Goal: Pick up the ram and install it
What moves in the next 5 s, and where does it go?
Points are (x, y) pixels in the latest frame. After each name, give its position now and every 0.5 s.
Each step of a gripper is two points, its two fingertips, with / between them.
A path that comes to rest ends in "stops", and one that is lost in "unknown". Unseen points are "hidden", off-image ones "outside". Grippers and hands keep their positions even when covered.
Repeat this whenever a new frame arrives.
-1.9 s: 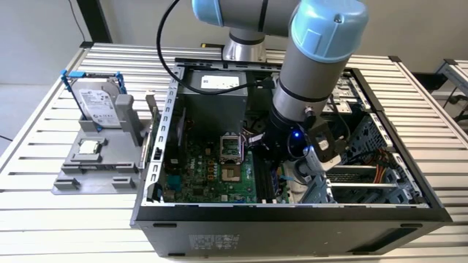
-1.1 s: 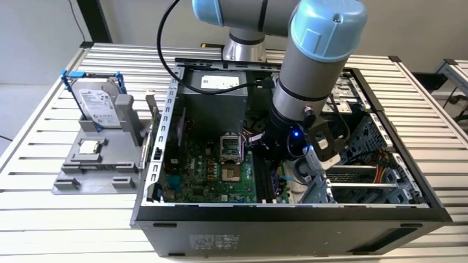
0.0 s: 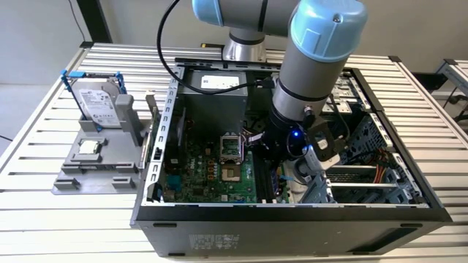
gripper: (272, 168)/(272, 168) (272, 168)/(272, 168) (271, 168)/(271, 168) (271, 169)/(271, 169) (284, 168)/(260, 166) (293, 165)/(253, 163) (296, 159)/(254, 157) (298, 156)/(255, 154) (275, 159)/(275, 159) stops

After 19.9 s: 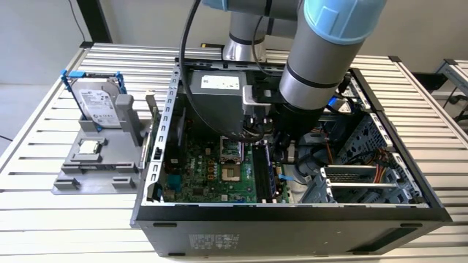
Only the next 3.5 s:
gripper: (274, 159)/(274, 159) (273, 162)/(273, 162) (272, 165)/(272, 165) (272, 167)/(272, 167) (273, 163)/(273, 163) (275, 157)/(275, 157) (277, 151)/(277, 151) (279, 145)/(279, 145)

